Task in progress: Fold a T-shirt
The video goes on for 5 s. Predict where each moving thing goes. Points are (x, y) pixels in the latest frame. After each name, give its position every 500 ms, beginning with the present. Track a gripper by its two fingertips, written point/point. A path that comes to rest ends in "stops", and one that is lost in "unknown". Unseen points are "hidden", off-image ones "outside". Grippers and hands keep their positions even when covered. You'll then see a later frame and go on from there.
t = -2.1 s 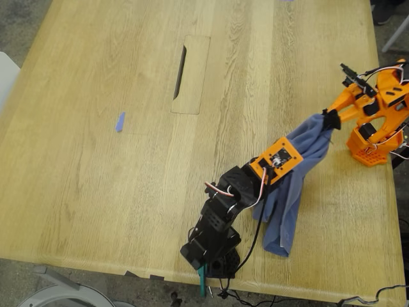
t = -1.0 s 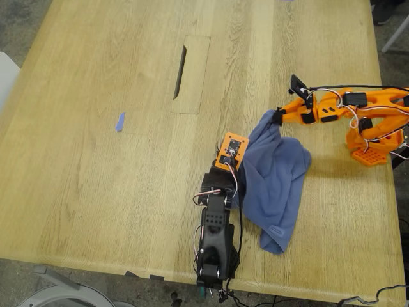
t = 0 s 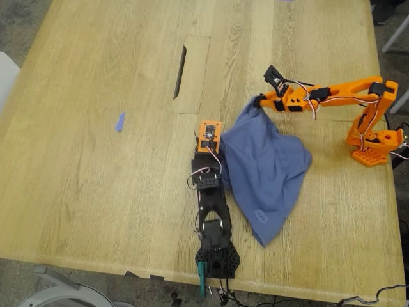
blue T-shirt: (261, 168) (254, 155) (248, 142) (242, 132) (237, 125) (236, 123) (237, 125) (239, 128) (241, 132) (242, 134) (244, 136)
left gripper: (212, 136)/(208, 136) (203, 126)/(199, 126) (194, 116)/(191, 116) (187, 106)/(183, 107) (182, 100)/(178, 101) (181, 98)/(177, 99) (184, 102)/(180, 102) (190, 108)/(186, 108) (197, 114)/(193, 115) (208, 124)/(204, 124) (221, 134)/(217, 134)
right gripper: (253, 100)/(254, 104) (246, 90)/(246, 93) (239, 79)/(238, 83) (232, 69)/(231, 73) (227, 61)/(226, 65) (227, 57)/(225, 61) (233, 61)/(233, 65) (243, 70)/(244, 73) (253, 78)/(255, 81) (261, 86)/(263, 88) (270, 95)/(273, 97)

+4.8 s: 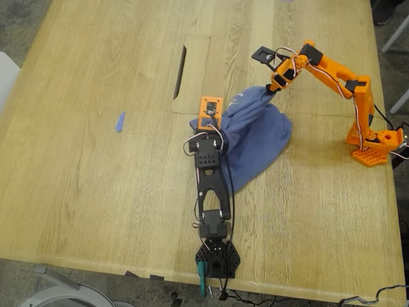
blue T-shirt: (243, 135) (245, 138) (247, 141) (249, 142) (250, 143) (252, 148) (252, 149) stops
left gripper: (215, 129)/(212, 129) (229, 142)/(225, 141) (240, 158)/(236, 157) (243, 168)/(239, 167) (249, 177)/(245, 176) (258, 191)/(254, 189) (255, 183)/(248, 180) (253, 175)/(241, 171) (250, 166)/(236, 162) (242, 153)/(231, 152) (238, 148)/(231, 148)
right gripper: (266, 90)/(268, 93) (276, 101)/(279, 104) (288, 113)/(290, 116) (295, 119)/(297, 122) (299, 129)/(302, 132) (304, 144)/(307, 146) (303, 137)/(306, 141) (301, 130)/(305, 135) (295, 124)/(299, 130) (270, 123)/(273, 129) (271, 136)/(273, 140)

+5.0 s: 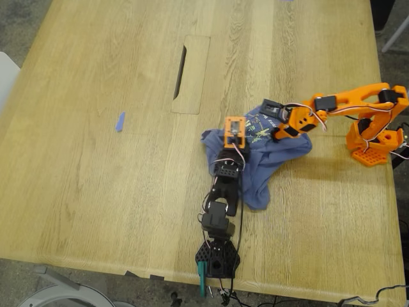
left gripper: (238, 148)/(231, 148) (237, 148)/(231, 147) (237, 147)/(231, 146) (235, 146)/(229, 145) (226, 142)/(221, 142) (209, 141)/(204, 141) (186, 155)/(181, 157) (161, 174)/(158, 178) (150, 208)/(148, 212) (152, 228)/(151, 232) (156, 244)/(156, 249)
right gripper: (271, 136)/(273, 140) (271, 133)/(273, 138) (270, 131)/(273, 135) (271, 130)/(273, 134) (274, 136)/(276, 140) (288, 137)/(290, 142) (306, 132)/(308, 137) (320, 111)/(321, 115) (340, 100)/(341, 105) (356, 98)/(358, 102) (371, 97)/(374, 99)

